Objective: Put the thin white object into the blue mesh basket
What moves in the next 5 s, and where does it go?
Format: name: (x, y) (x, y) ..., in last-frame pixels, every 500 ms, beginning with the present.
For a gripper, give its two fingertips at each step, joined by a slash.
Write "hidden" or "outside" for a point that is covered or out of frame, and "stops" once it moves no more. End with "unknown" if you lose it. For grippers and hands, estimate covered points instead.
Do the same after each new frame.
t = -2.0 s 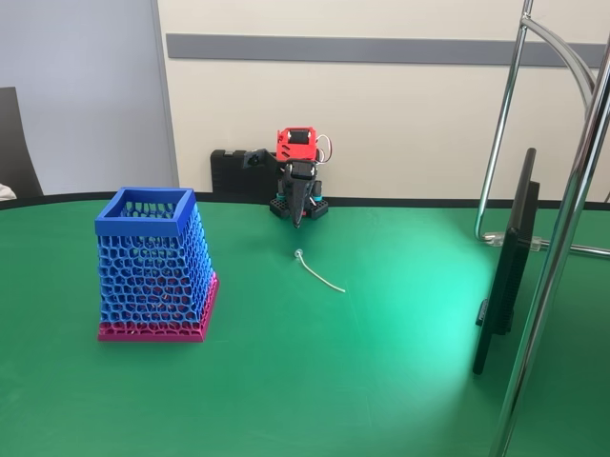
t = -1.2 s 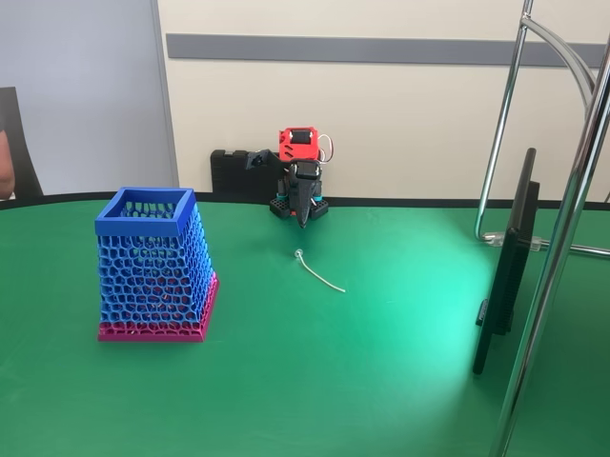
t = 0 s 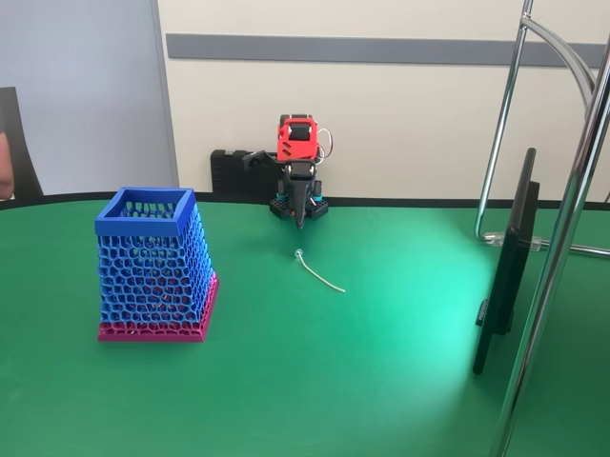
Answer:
gripper: (300, 230)/(300, 230) (296, 231)/(296, 231) (297, 231)/(297, 231) (296, 240)/(296, 240) (295, 246)/(286, 248) (302, 251)/(291, 254) (303, 254)/(292, 257) (301, 256)/(290, 260) (301, 258)/(290, 262) (301, 260)/(292, 262) (300, 259)/(297, 261)

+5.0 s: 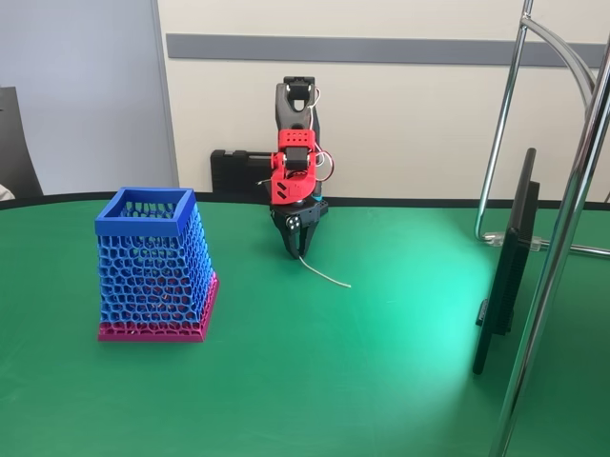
thin white cable tie: (320, 272) (325, 270) (318, 271) (287, 230) (245, 152) (187, 124) (145, 145) (140, 178) hidden hidden hidden
gripper: (300, 259)/(297, 261) (300, 259)/(298, 260) (292, 261)/(291, 261) (253, 230)/(252, 230) (197, 142)/(197, 141) (152, 87)/(152, 86) (124, 102)/(125, 101) (114, 148)/(115, 146) (124, 179)/(124, 173) (143, 187)/(146, 180) (170, 204)/(176, 197)

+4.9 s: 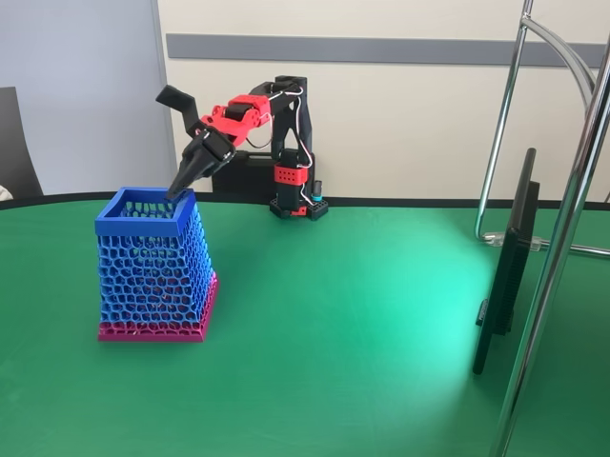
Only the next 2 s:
gripper: (164, 201)/(170, 194) (204, 199)/(208, 194) (259, 196)/(259, 196) (281, 206)/(281, 206) (288, 226)/(288, 226)

